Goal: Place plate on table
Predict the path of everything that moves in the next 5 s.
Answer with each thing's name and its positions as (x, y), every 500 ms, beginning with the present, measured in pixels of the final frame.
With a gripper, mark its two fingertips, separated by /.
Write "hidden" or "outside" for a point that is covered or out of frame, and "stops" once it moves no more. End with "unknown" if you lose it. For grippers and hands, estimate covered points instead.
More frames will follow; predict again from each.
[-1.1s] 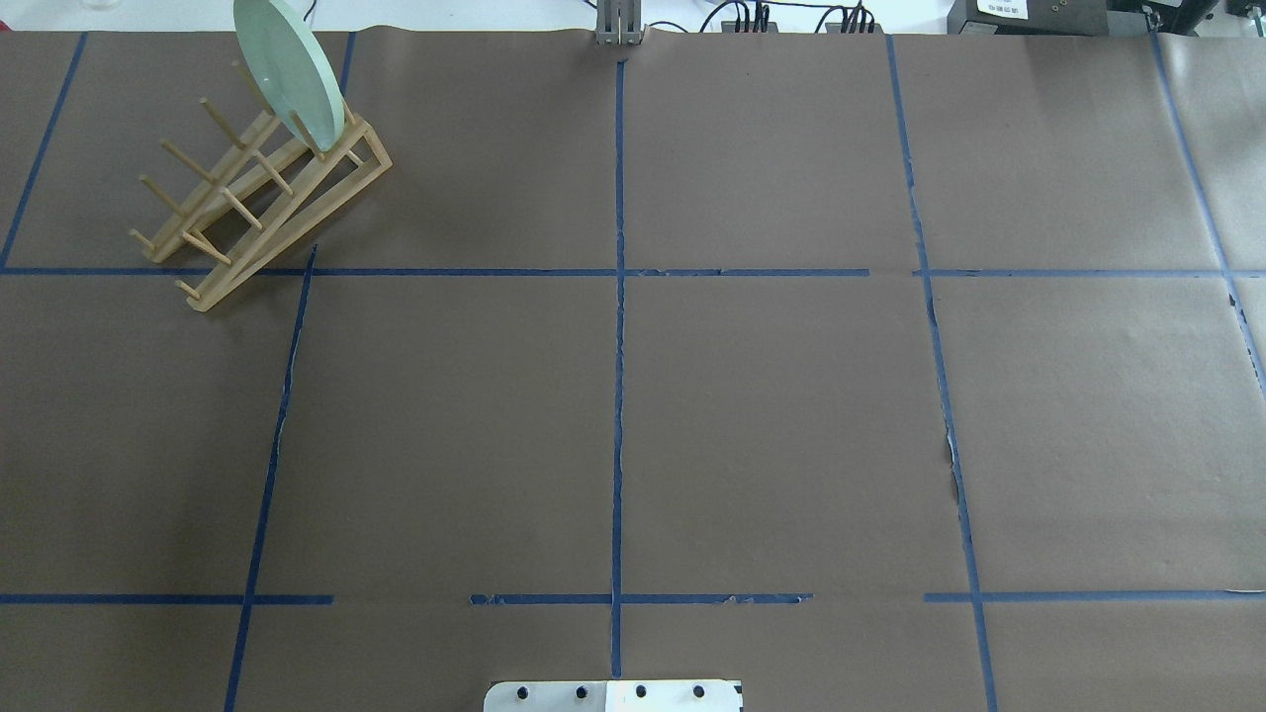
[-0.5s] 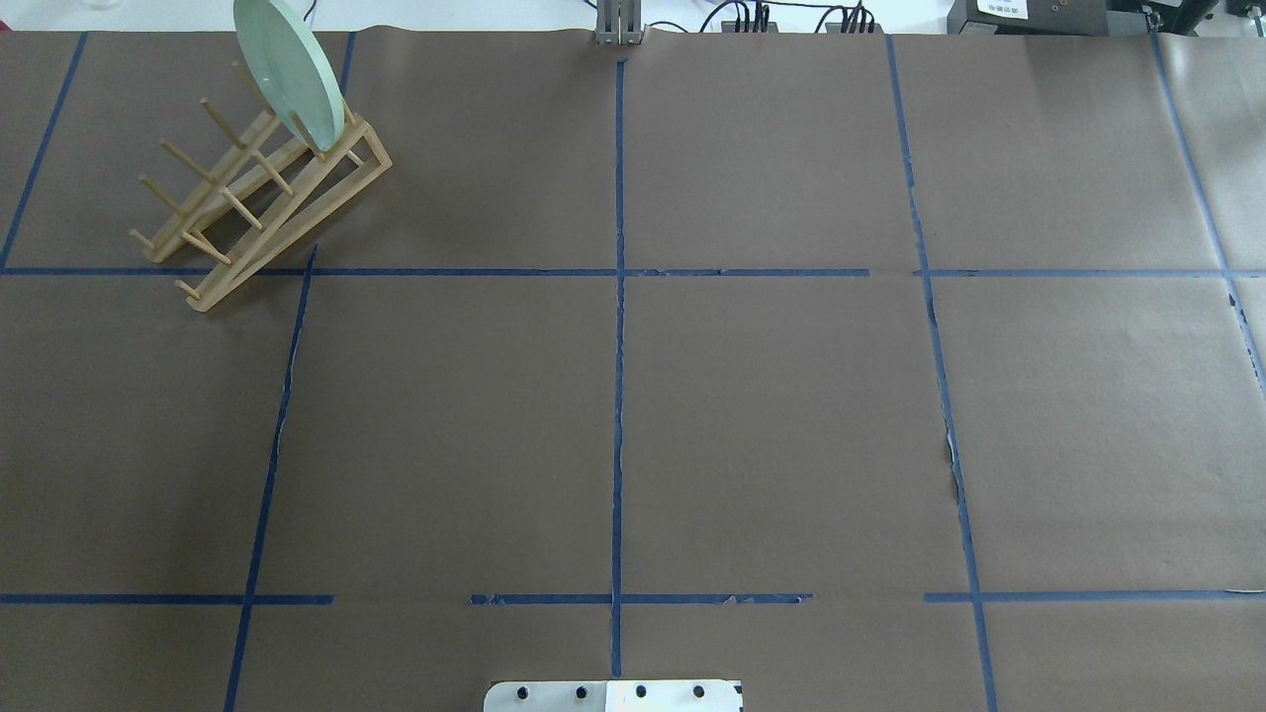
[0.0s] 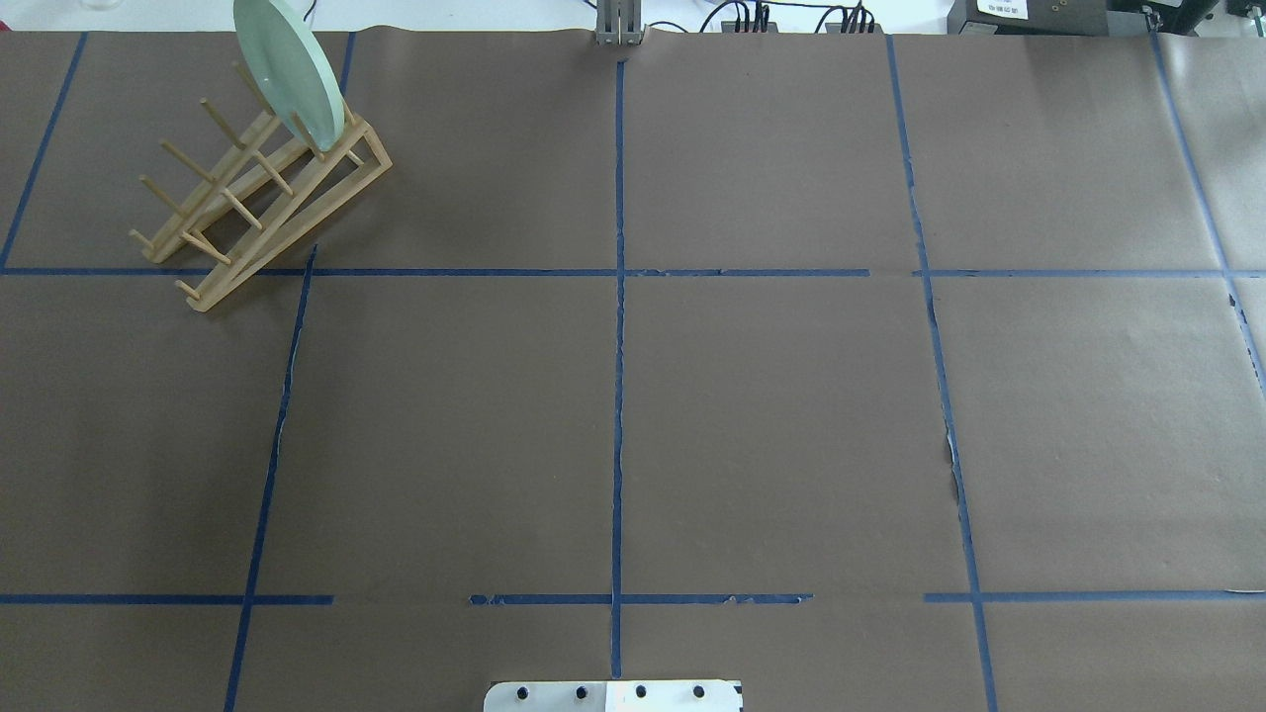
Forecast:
pale green plate: (289, 67) (289, 67) (289, 67) (289, 67) (289, 67) (289, 67) (289, 67) (288, 65) (283, 53) (292, 16) (342, 55)
black robot gripper: outside outside outside outside outside (241, 32)/(206, 47) (249, 32)/(221, 45) (258, 29)/(241, 36) (254, 5)/(241, 12) outside outside

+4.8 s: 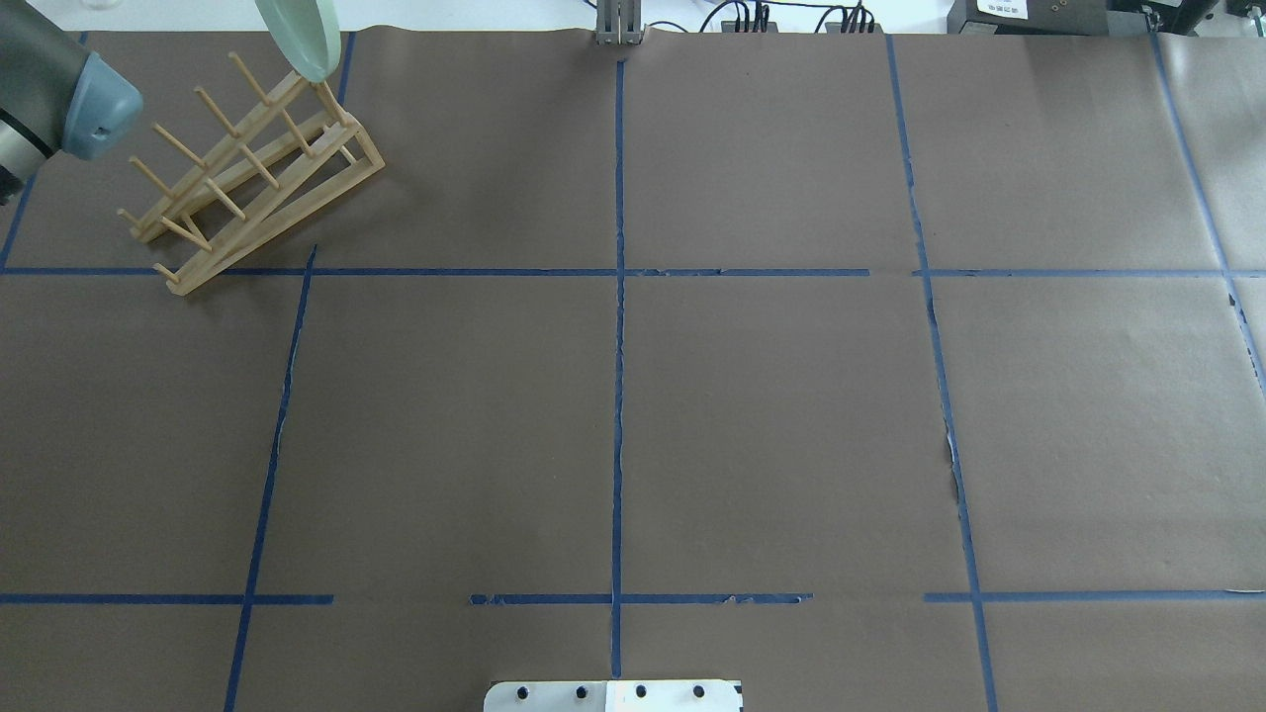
pale green plate: (295, 6) (391, 106) (432, 204) (441, 398) (439, 412) stops
black robot gripper: outside (415, 30)/(398, 42) (464, 127)/(445, 134) (495, 348)/(487, 344) (491, 352)/(480, 344) (444, 282)/(417, 272) (224, 136)/(190, 131) outside outside outside outside

